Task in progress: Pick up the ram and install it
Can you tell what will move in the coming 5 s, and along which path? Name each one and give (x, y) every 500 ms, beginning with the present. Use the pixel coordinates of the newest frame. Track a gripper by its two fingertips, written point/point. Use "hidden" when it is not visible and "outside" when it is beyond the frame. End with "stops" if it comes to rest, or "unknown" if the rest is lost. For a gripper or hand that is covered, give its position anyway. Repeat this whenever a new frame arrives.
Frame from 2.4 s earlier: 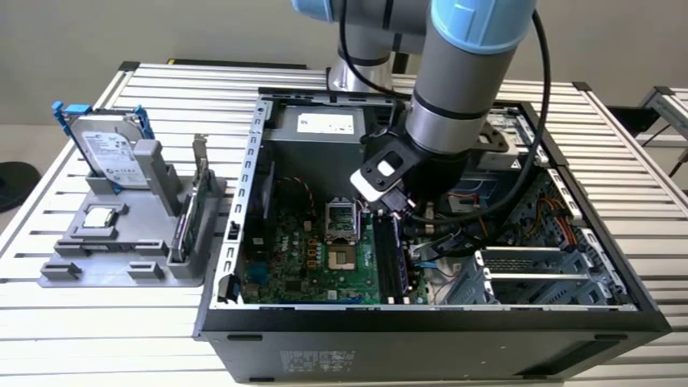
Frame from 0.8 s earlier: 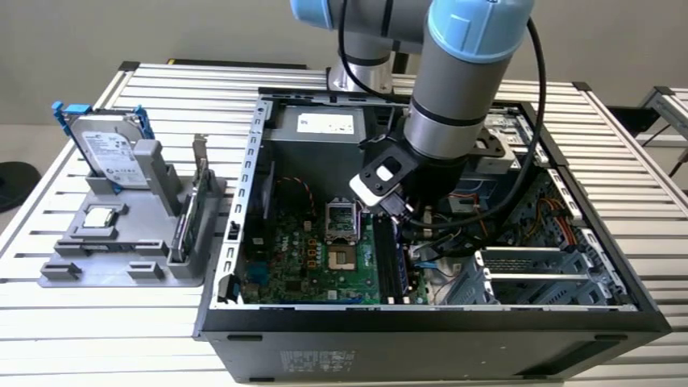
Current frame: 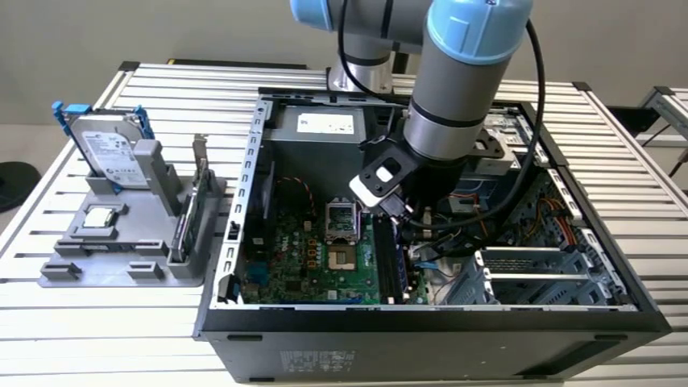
gripper: (404, 243)/(404, 243) (405, 240)/(405, 240) (406, 237)/(406, 237) (407, 234)/(407, 234) (407, 233)/(407, 233) (408, 232)/(408, 232) stops

